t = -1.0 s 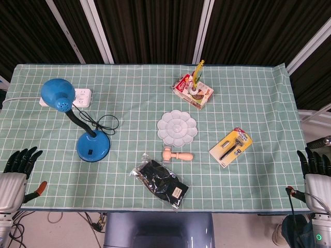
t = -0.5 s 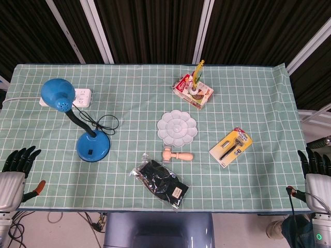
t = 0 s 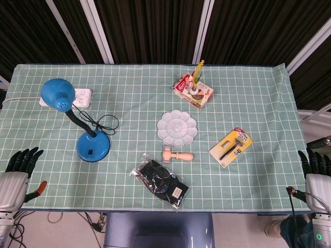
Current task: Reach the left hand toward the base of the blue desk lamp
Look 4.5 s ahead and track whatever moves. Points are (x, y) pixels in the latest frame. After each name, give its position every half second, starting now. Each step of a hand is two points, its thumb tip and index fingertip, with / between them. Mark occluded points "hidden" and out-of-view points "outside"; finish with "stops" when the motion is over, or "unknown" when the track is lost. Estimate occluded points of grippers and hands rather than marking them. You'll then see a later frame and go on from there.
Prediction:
left robot hand: (46, 182)/(42, 151) (47, 173)/(54, 149) (67, 168)/(78, 149) (76, 168)/(85, 151) (78, 168)/(87, 151) (79, 169)/(91, 151) stops

